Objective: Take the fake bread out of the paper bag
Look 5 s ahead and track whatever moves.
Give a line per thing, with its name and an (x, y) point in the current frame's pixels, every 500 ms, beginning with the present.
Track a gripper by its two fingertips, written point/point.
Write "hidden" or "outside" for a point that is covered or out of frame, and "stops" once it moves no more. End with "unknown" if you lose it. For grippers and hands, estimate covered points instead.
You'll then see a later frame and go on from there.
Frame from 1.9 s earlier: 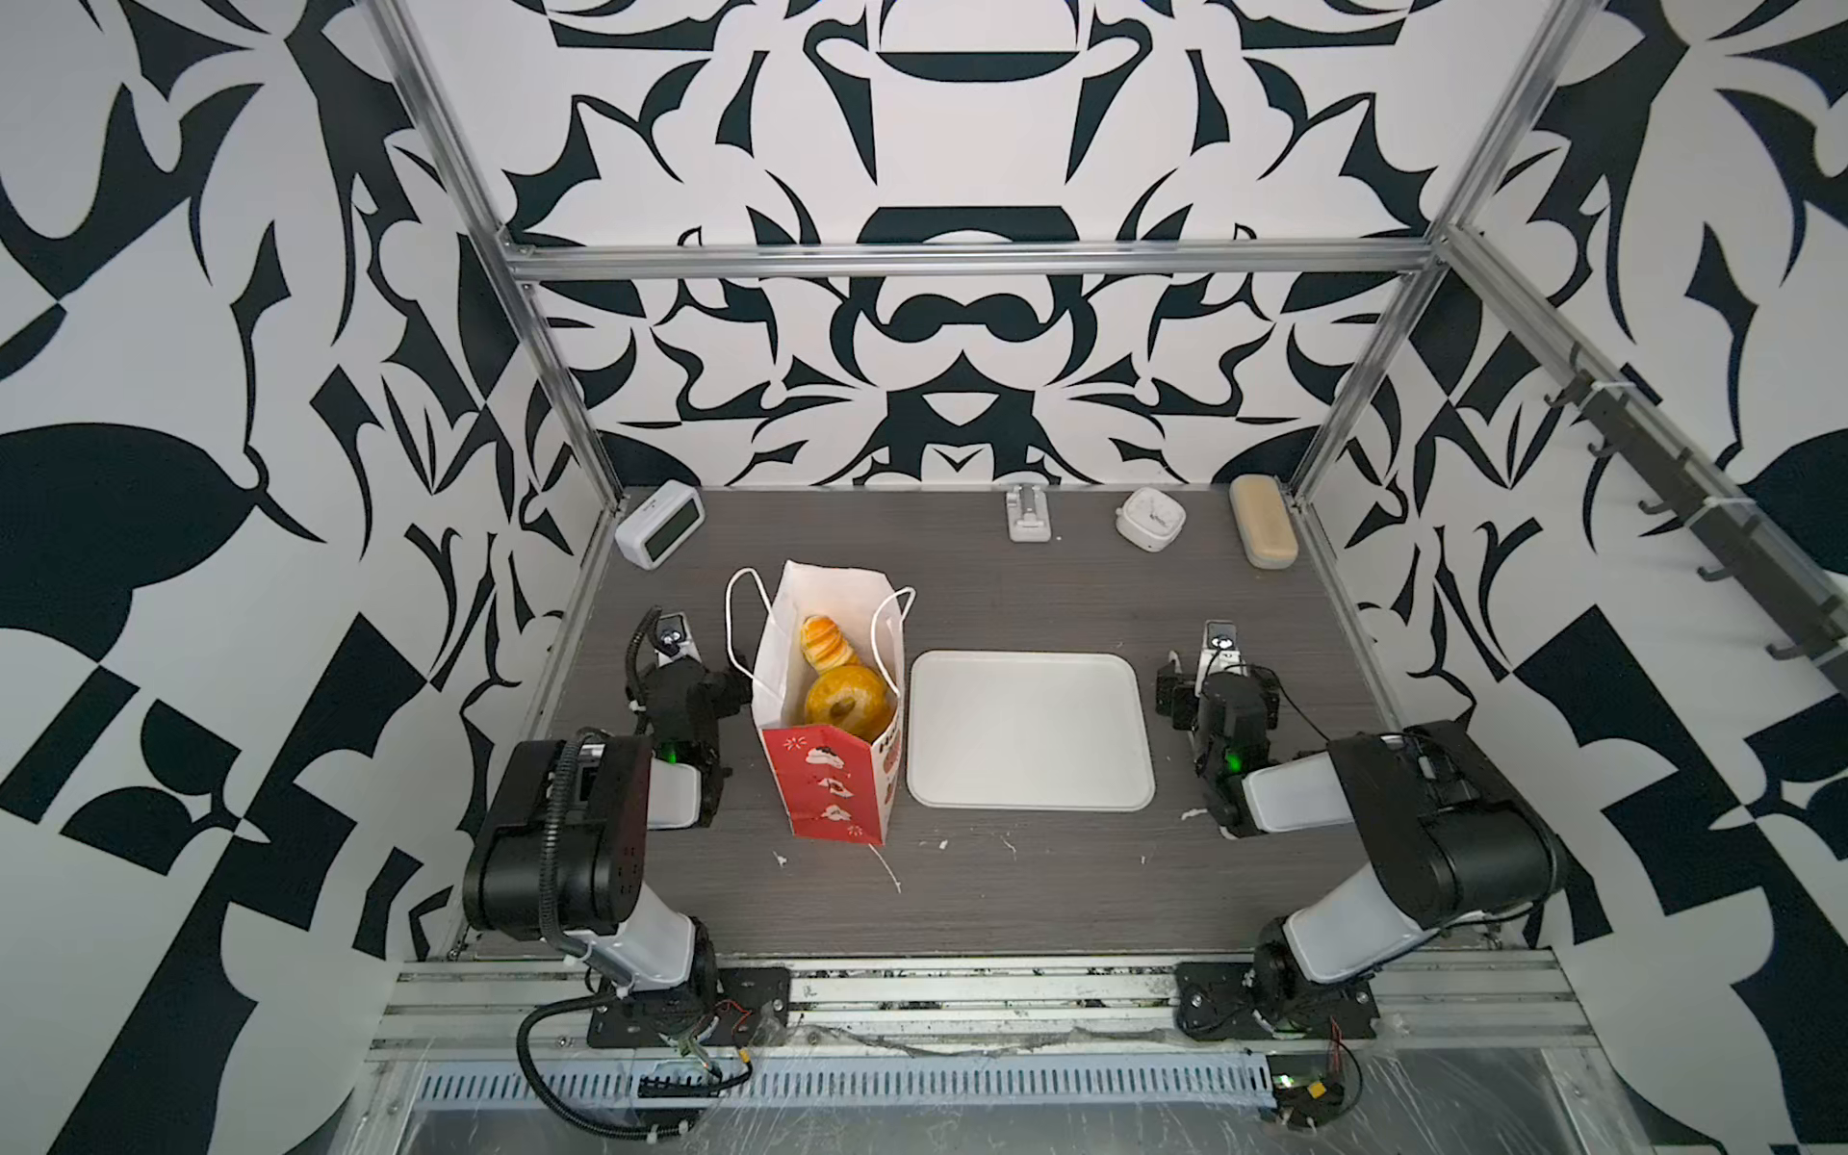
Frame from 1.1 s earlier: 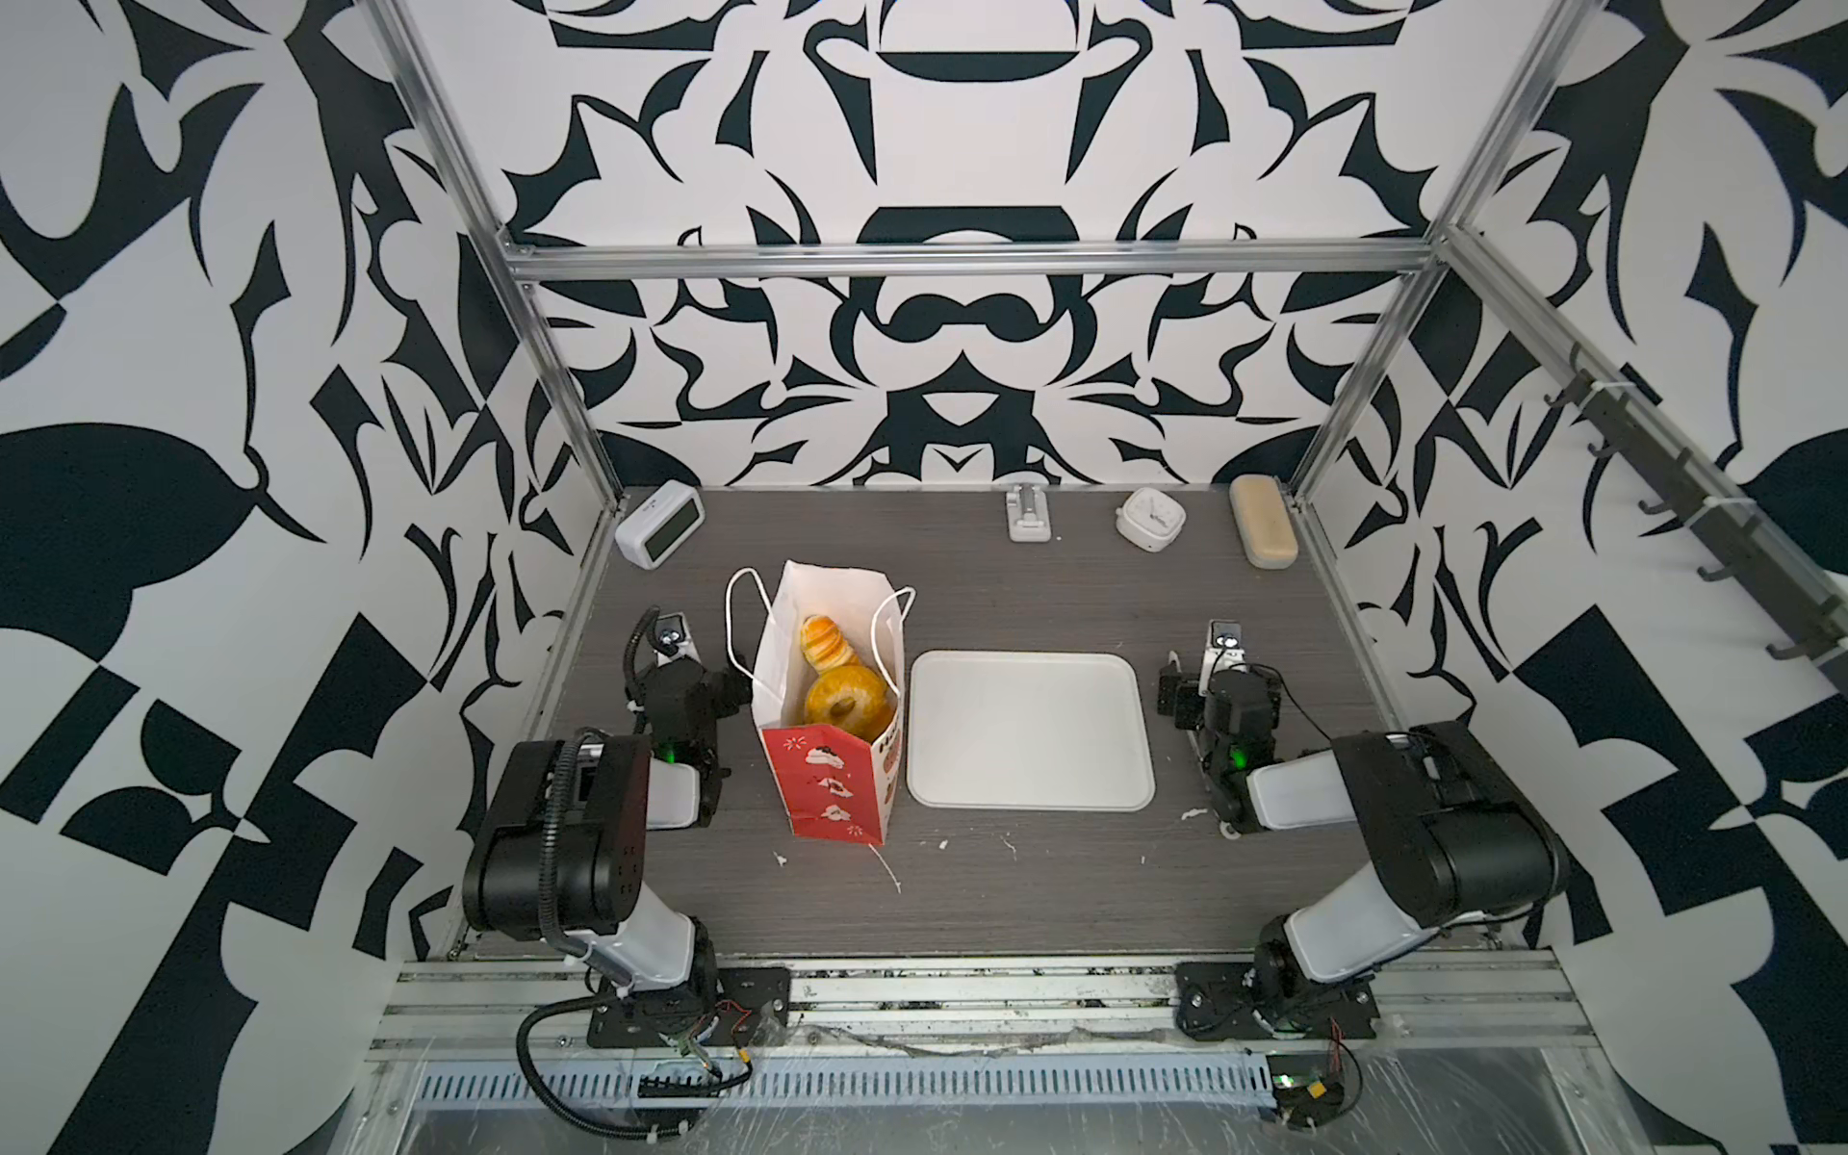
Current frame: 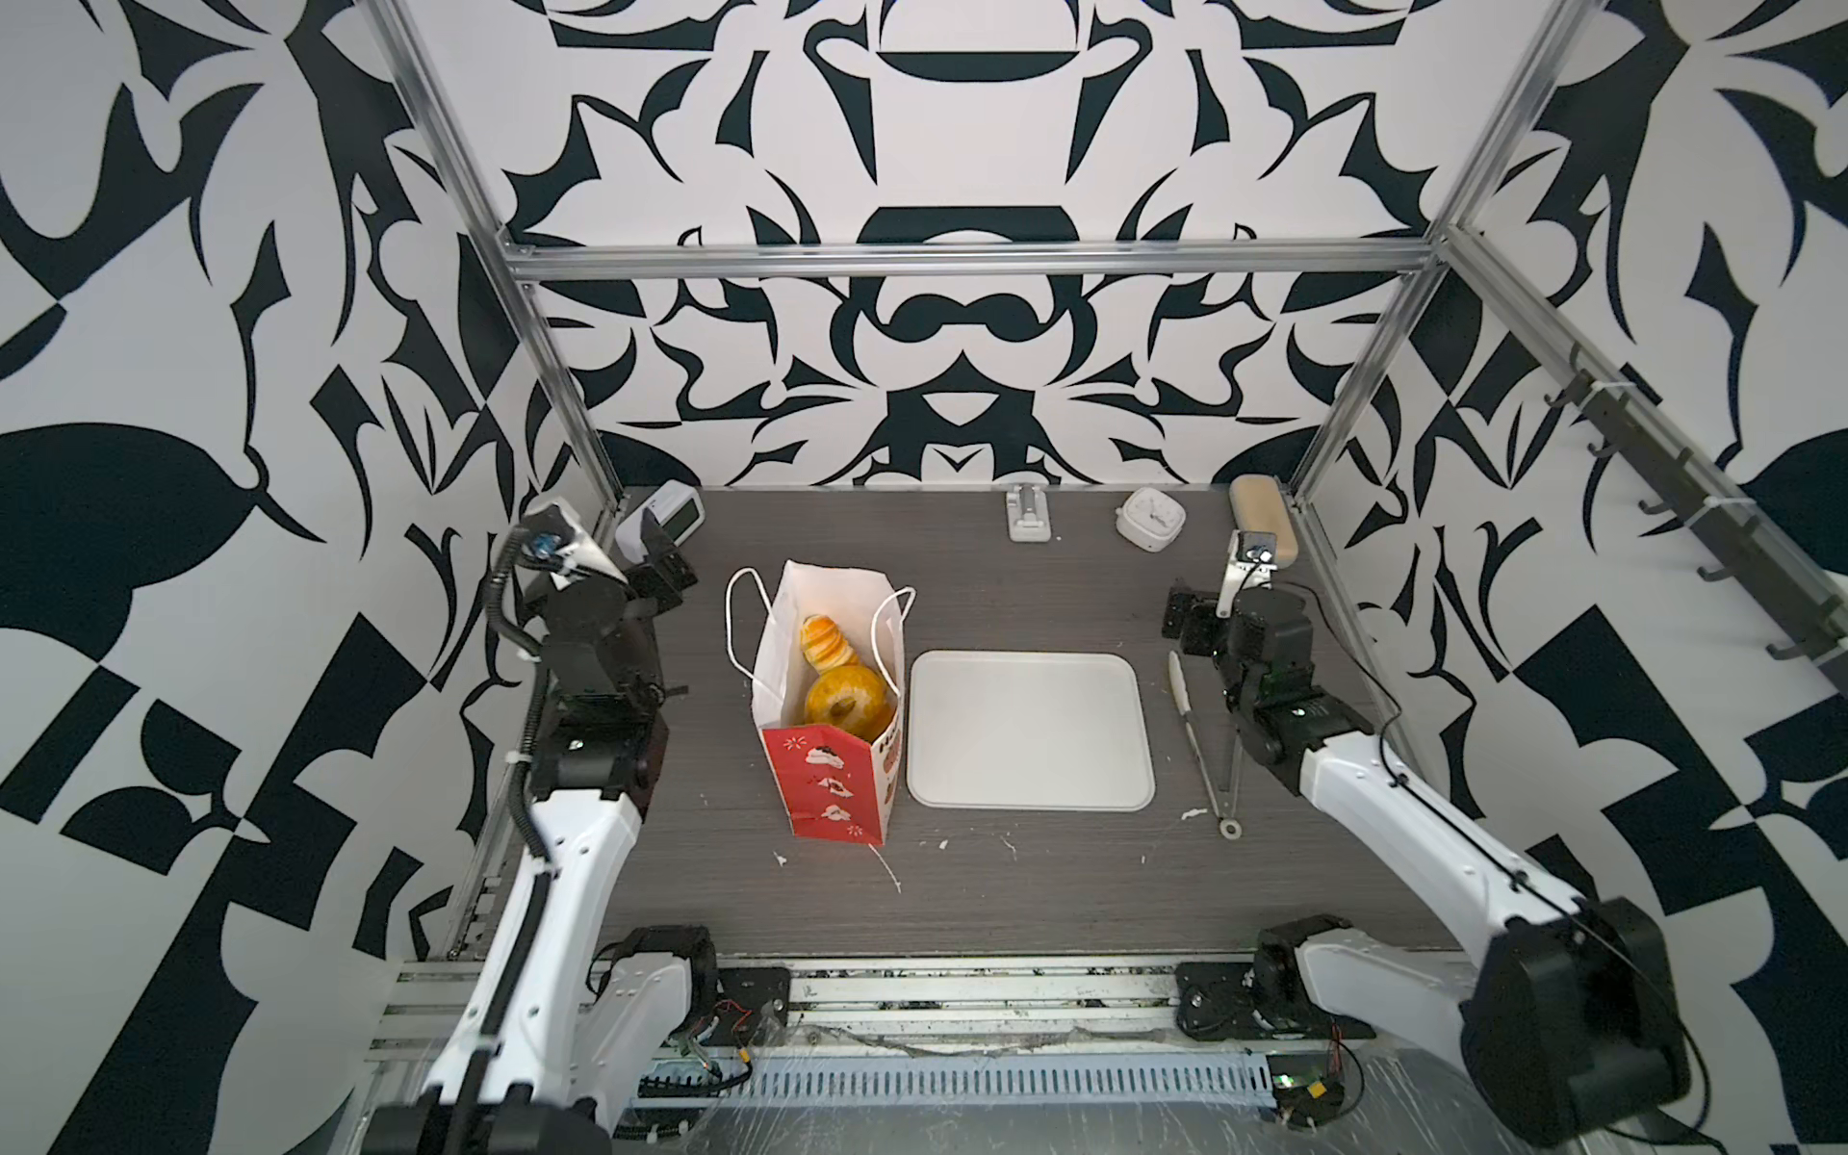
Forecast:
red and white paper bag: (829, 705) (829, 705) (829, 705) (836, 702) (833, 697) (808, 602) (828, 568) (878, 587) (897, 605) (903, 620) (912, 633)
ring-shaped bread: (846, 702) (846, 702) (846, 702) (849, 702) (844, 697) (808, 603) (808, 549) hidden hidden hidden hidden
robot's left gripper: (568, 552)/(649, 516) (685, 637)/(744, 620) (730, 677)/(779, 660) (753, 662)/(793, 653) (775, 638)/(776, 638) (779, 529)/(781, 529) (812, 477)/(813, 477) (908, 527)/(909, 527) (914, 566)/(915, 567) (926, 580)/(927, 581) (934, 592)/(935, 592)
robot's right gripper: (1179, 583)/(1258, 590) (1157, 657)/(1230, 656) (1138, 689)/(1206, 690) (1134, 704)/(1202, 704) (1132, 706)/(1199, 707) (1134, 706)/(1201, 707) (1143, 708)/(1212, 711) (1177, 722)/(1259, 735) (1188, 760)/(1269, 778) (1180, 776)/(1244, 792) (1200, 773)/(1212, 776)

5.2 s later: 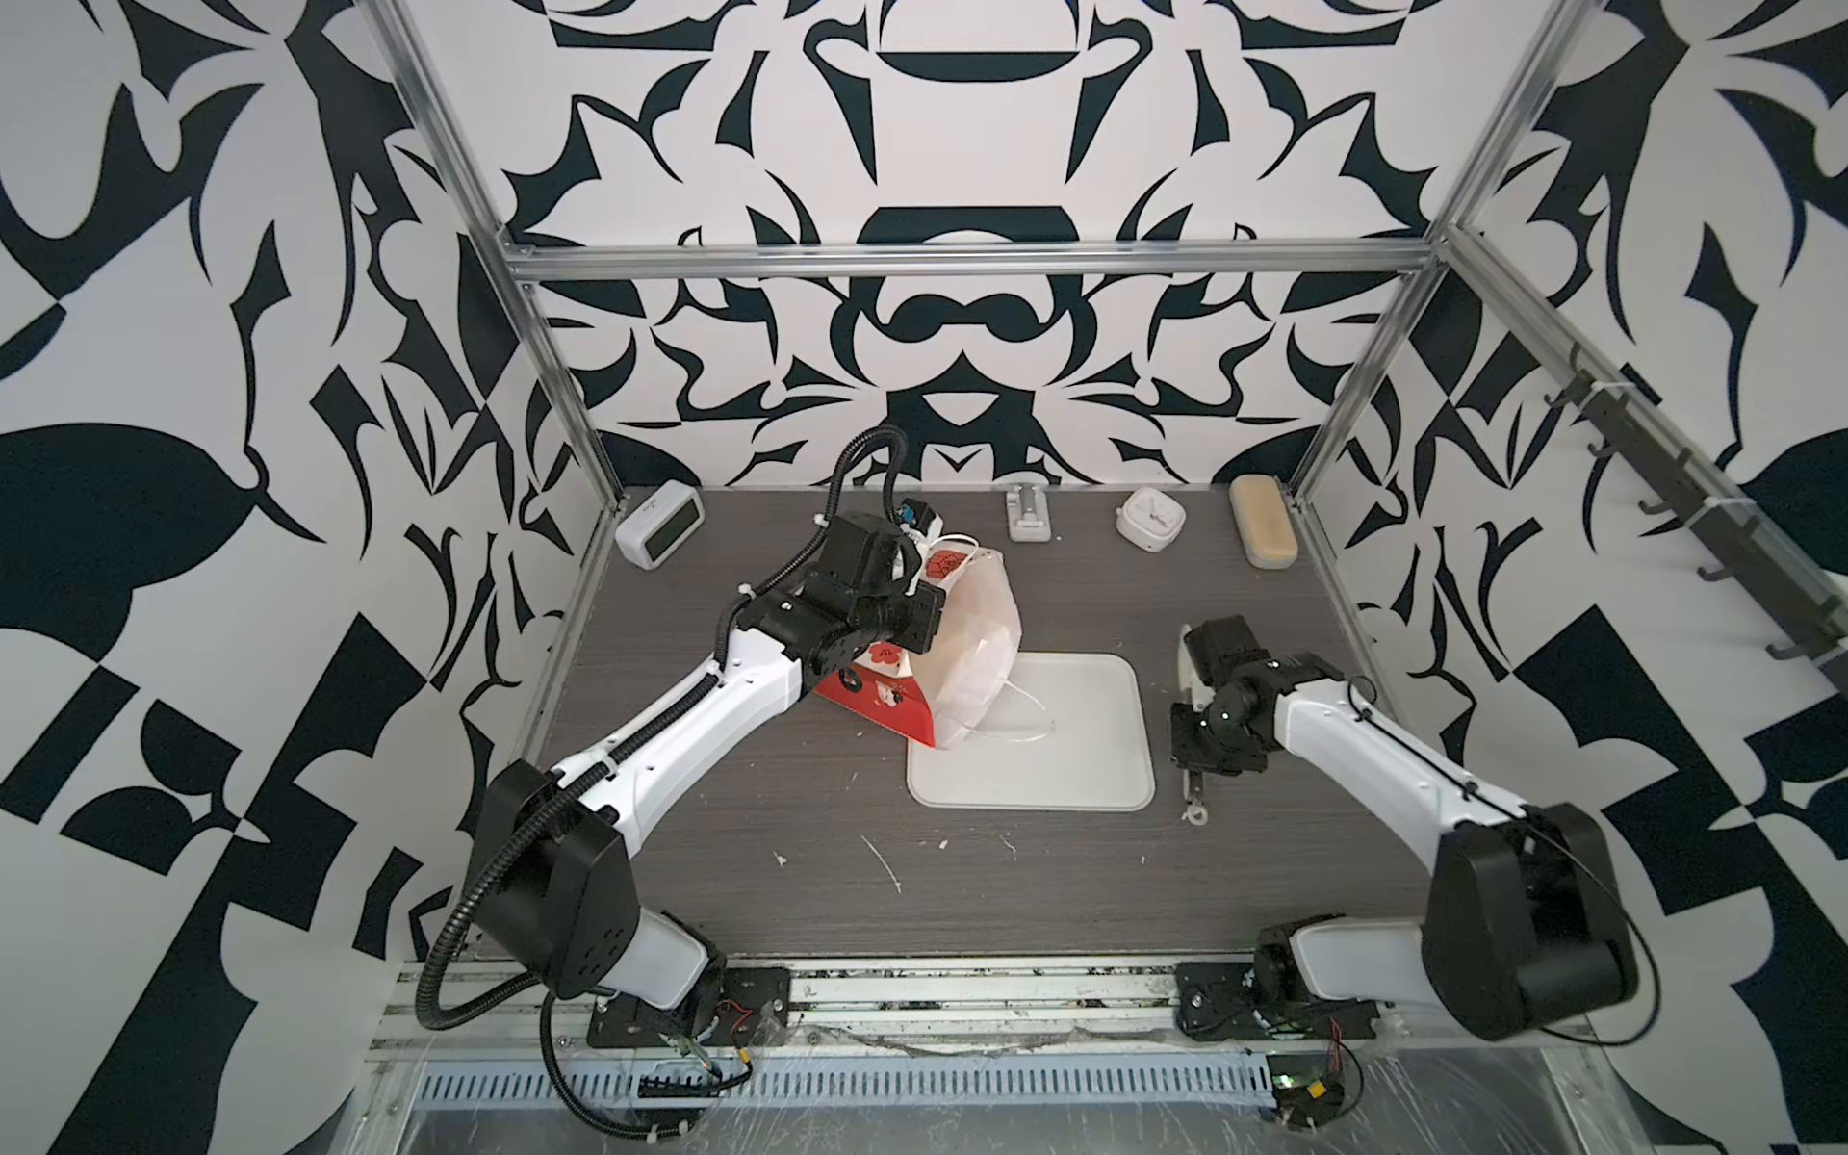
ring-shaped bread: hidden hidden hidden hidden hidden hidden hidden hidden hidden (954, 641) (1009, 674)
metal tongs with white tips: (1190, 722) (1079, 741) (1037, 757) (1012, 736) (1008, 713) (995, 703) (985, 698) (974, 691) (980, 686) (1029, 707) (1089, 744)
robot's right gripper: (1182, 759)/(1195, 760) (1082, 796)/(1094, 791) (1039, 795)/(1055, 787) (1021, 765)/(1041, 754) (1023, 747)/(1049, 733) (1001, 731)/(1030, 716) (1003, 727)/(1029, 709) (990, 717)/(1012, 702) (989, 709)/(1005, 697) (1040, 740)/(1057, 729) (1106, 781)/(1124, 773)

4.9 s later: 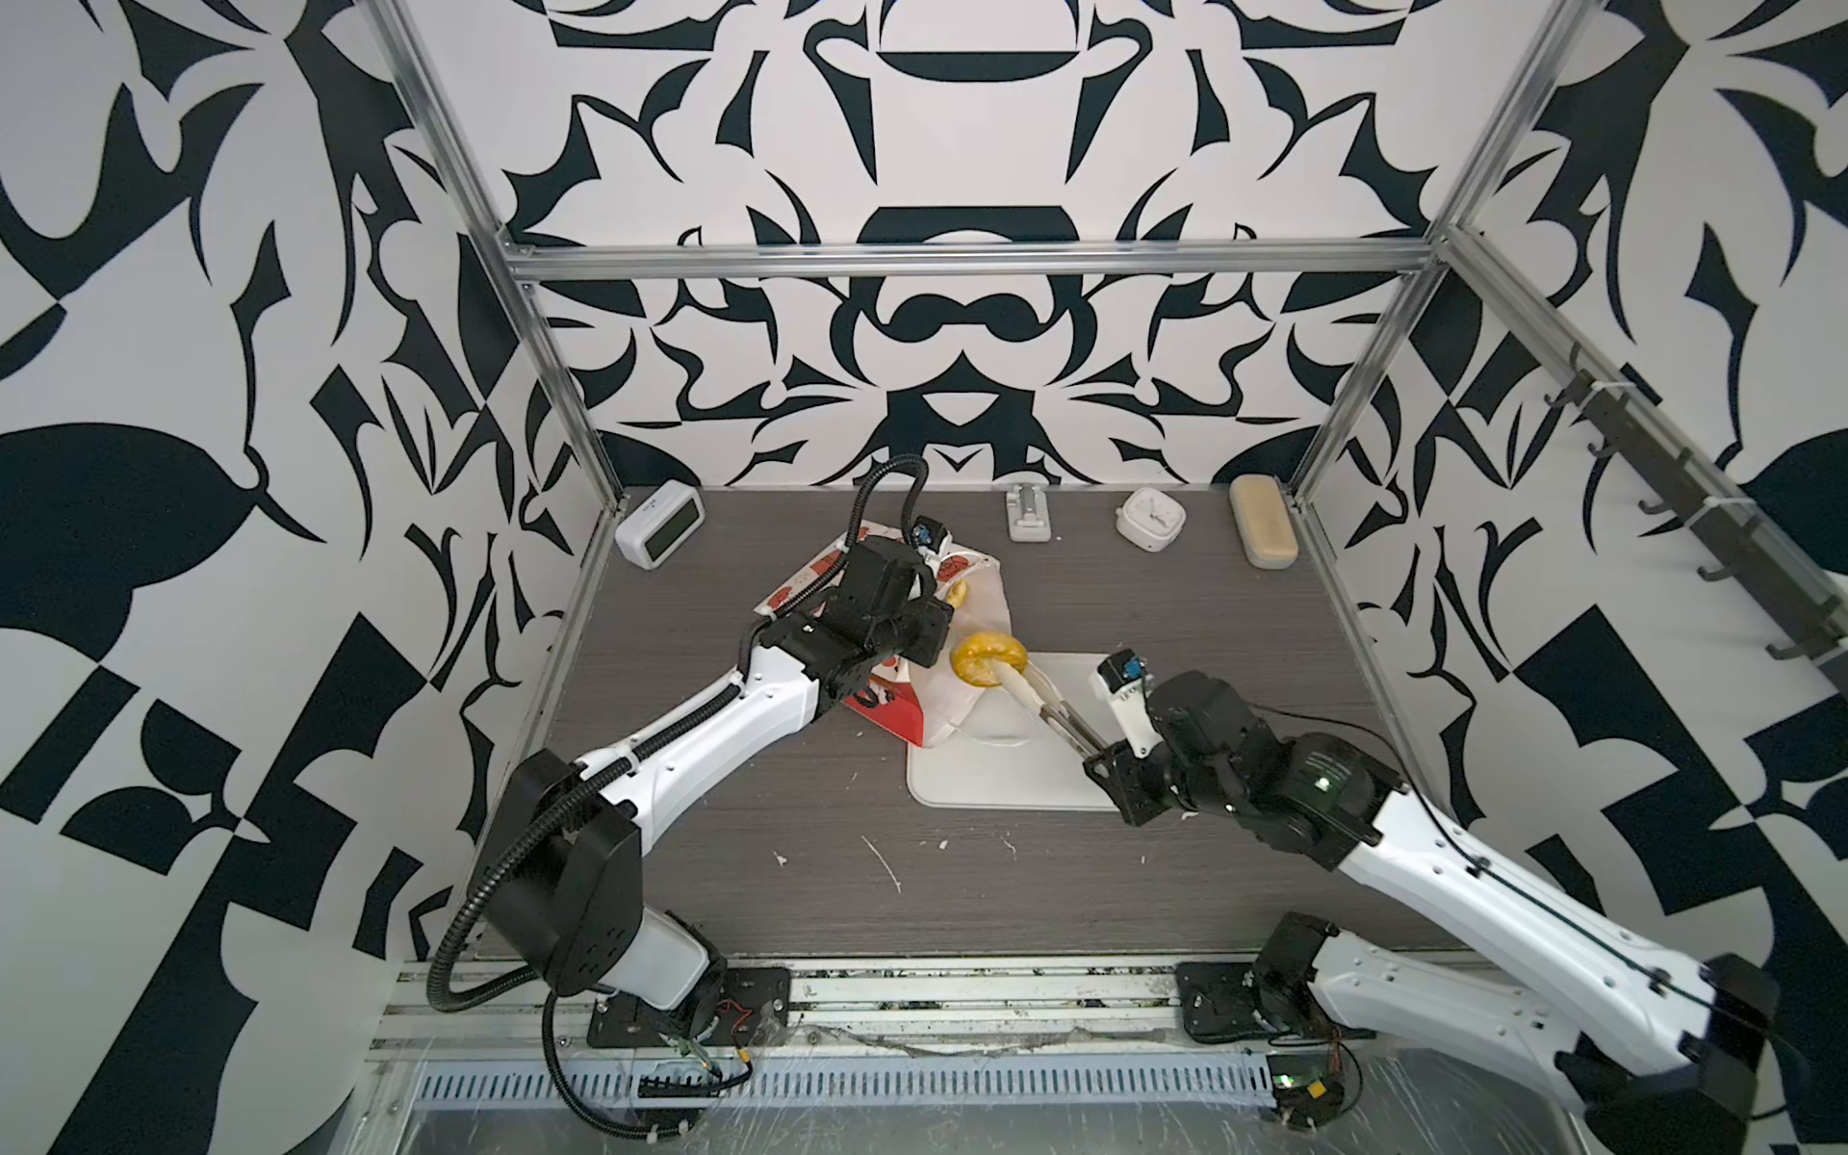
ring-shaped bread: (988, 658) (1068, 716) (1109, 713) (1091, 707) stops
long ridged bread: (918, 601) (910, 609) (901, 618) (904, 618) (906, 618) (910, 618) (911, 618) (912, 618) (913, 618) (915, 618) (948, 626)
metal tongs with white tips: (1071, 731) (1138, 783) (1164, 765) (1144, 757) (1155, 727) (1080, 702) (1041, 682) (1002, 663) (994, 659) (996, 658) (1047, 677)
robot's right gripper: (1086, 768)/(1103, 759) (1147, 817)/(1168, 813) (1162, 802)/(1183, 804) (1148, 785)/(1183, 789) (1159, 759)/(1194, 762) (1092, 740)/(1120, 737) (1012, 711)/(1038, 707) (996, 697)/(1022, 694) (995, 686)/(1017, 684) (997, 683)/(1013, 683) (1048, 706)/(1065, 705)

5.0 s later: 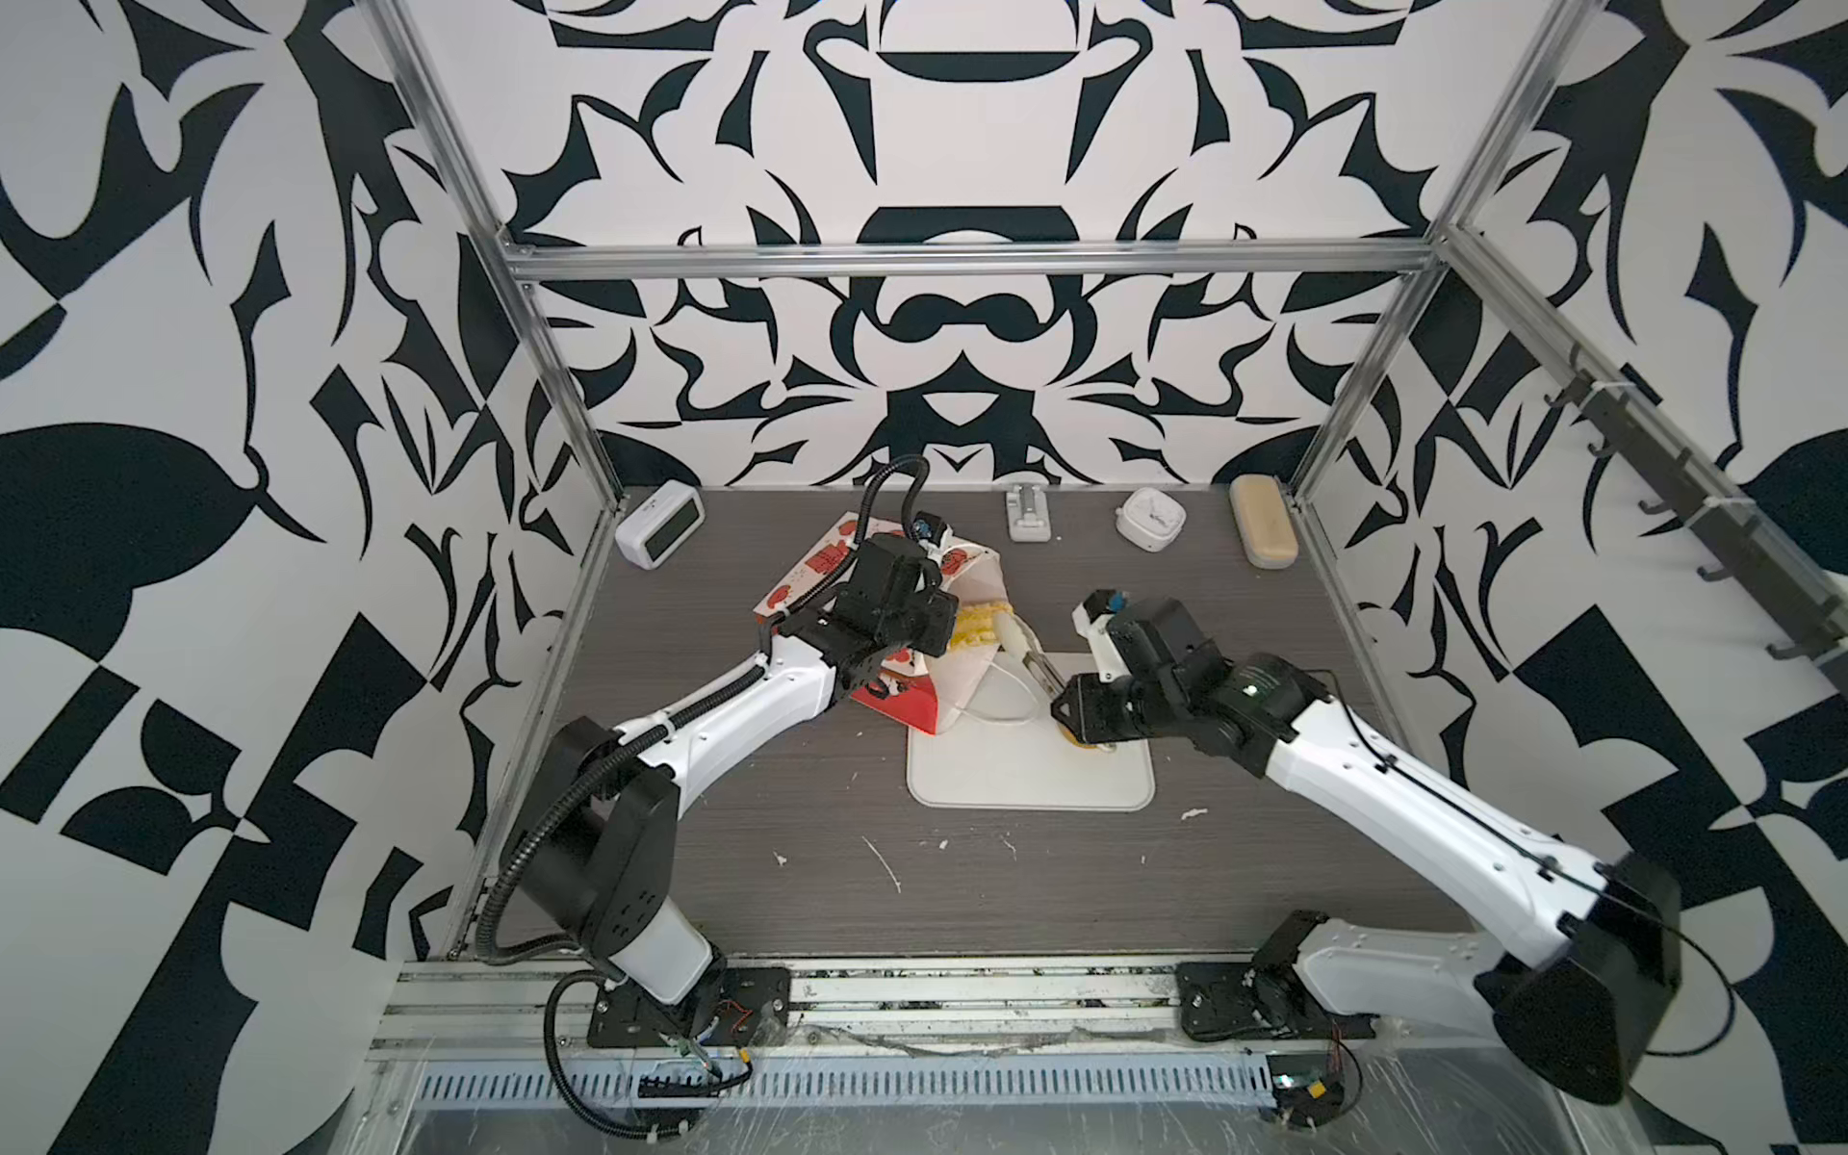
red and white paper bag: (889, 621) (889, 613) (887, 610) (881, 606) (879, 607) (881, 600) (881, 591) stops
long ridged bread: (950, 627) (1014, 632) (1075, 610) (1094, 606) (1092, 626) (1074, 644) (1072, 645) (1038, 666) (1012, 698) (993, 722) (991, 724)
metal tongs with white tips: (1051, 679) (1117, 699) (1184, 692) (1204, 690) (1190, 690) (1161, 687) (1151, 689) (1096, 715) (1069, 750) (1043, 778) (1060, 815)
robot's left gripper: (940, 598)/(941, 598) (942, 586)/(943, 587) (938, 585)/(939, 585) (926, 576)/(927, 577) (911, 562)/(912, 563) (892, 543)/(893, 543) (883, 537)/(884, 537) (871, 531)/(872, 532) stops
robot's right gripper: (1054, 709)/(1069, 708) (1123, 739)/(1139, 738) (1189, 742)/(1207, 741) (1207, 739)/(1225, 737) (1199, 734)/(1219, 729) (1173, 733)/(1191, 724) (1171, 723)/(1189, 713) (1120, 745)/(1136, 732) (1076, 782)/(1097, 765) (1063, 799)/(1095, 778) (1081, 852)/(1097, 842)

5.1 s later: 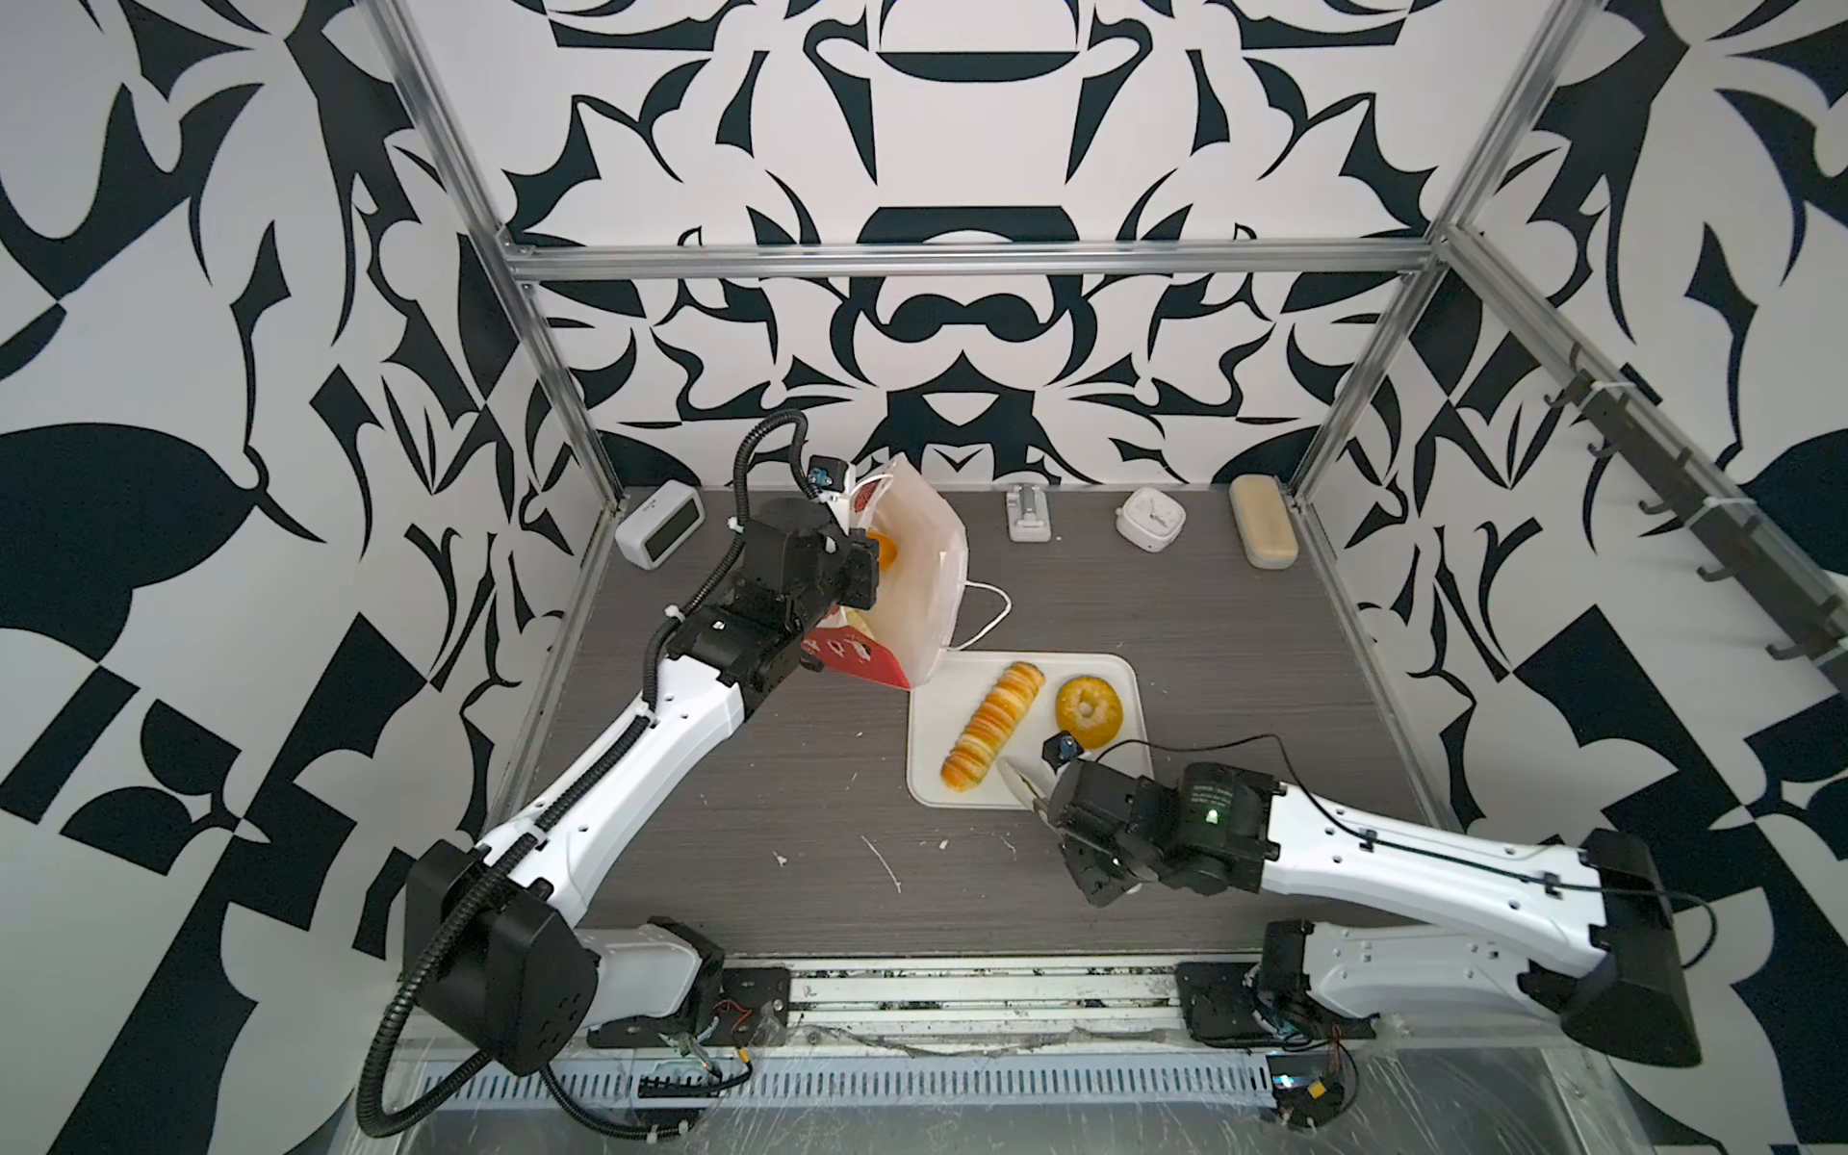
long ridged bread: (990, 725) (985, 716) (990, 687) (988, 679) (1002, 664) stops
metal tongs with white tips: (1063, 820) (1022, 811) (1019, 768) (1005, 759) (1011, 731) (1000, 724) (988, 736) (1011, 736) (1027, 702) (1042, 667) (1081, 649)
robot's left gripper: (860, 533)/(861, 533) (858, 532)/(859, 532) (857, 532)/(858, 532) (856, 532)/(857, 533) (851, 531)/(852, 532) (851, 532)/(852, 533) (850, 532)/(851, 532) (852, 533)/(853, 533) (896, 549)/(897, 550) (897, 510)/(897, 510) (822, 462)/(823, 463)
robot's right gripper: (1076, 856)/(1091, 847) (1039, 849)/(1054, 840) (1038, 812)/(1054, 805) (1022, 789)/(1037, 783) (1018, 757)/(1033, 752) (1007, 750)/(1022, 746) (973, 789)/(987, 784) (1021, 772)/(1036, 766) (1066, 727)/(1082, 721) (1058, 717)/(1074, 710) (1100, 687)/(1116, 680)

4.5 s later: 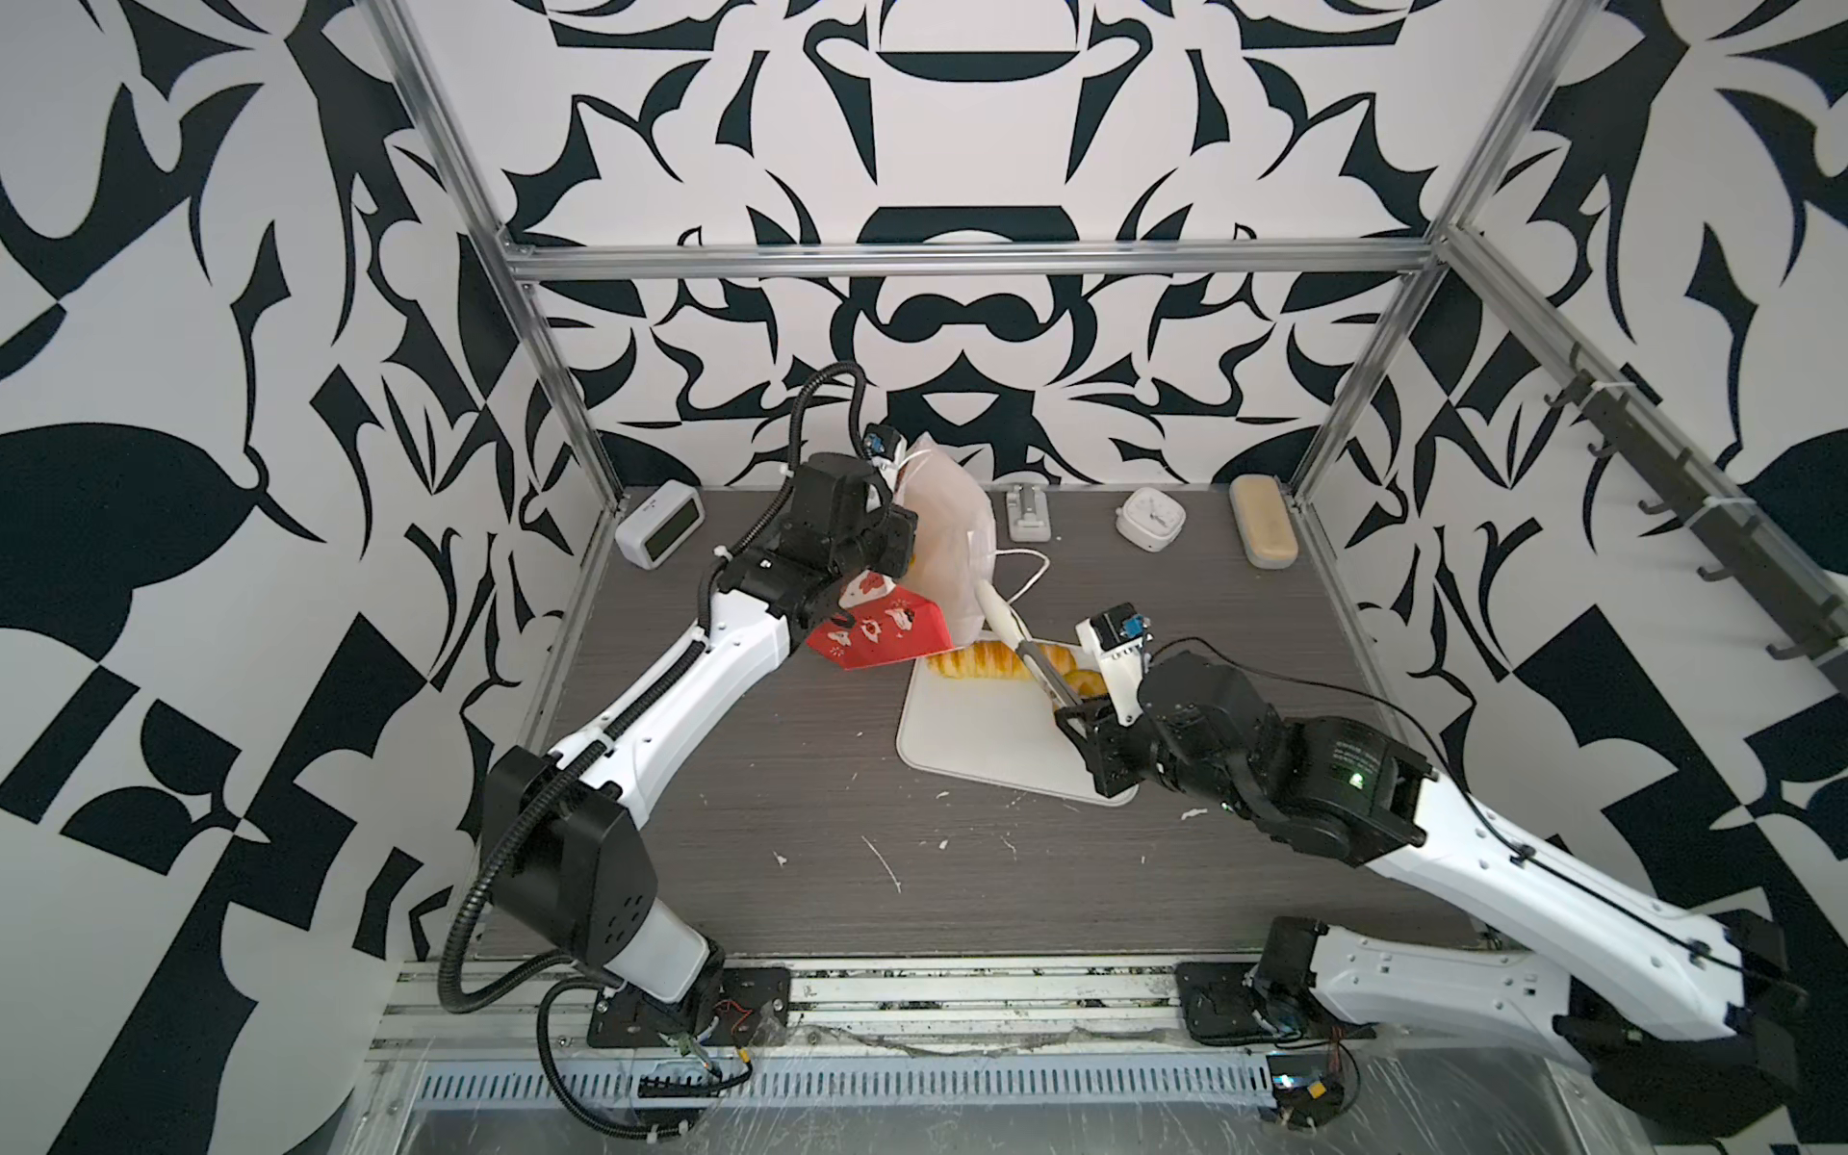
red and white paper bag: (898, 560) (879, 551) (871, 553) (902, 601) (894, 640) (886, 653) stops
long ridged bread: (999, 661) (999, 661) (999, 661) (999, 661) (999, 661) hidden hidden hidden (1035, 660) (1048, 661) hidden
metal tongs with white tips: (1042, 667) (1081, 649) (1107, 638) (1067, 659) (981, 709) (940, 679) (931, 665) (924, 669) (929, 671) (929, 694) (919, 711)
robot's left gripper: (897, 510)/(897, 510) (822, 462)/(823, 463) (859, 502)/(860, 502) (910, 547)/(911, 548) (902, 582)/(903, 583) stops
robot's right gripper: (1058, 717)/(1074, 710) (1100, 687)/(1116, 680) (1124, 693)/(1141, 687) (1085, 703)/(1101, 695) (993, 749)/(1007, 741) (957, 702)/(969, 691) (946, 692)/(966, 676) (927, 706)/(951, 688) (935, 711)/(958, 694) (937, 729)/(959, 714) (925, 739)/(947, 725)

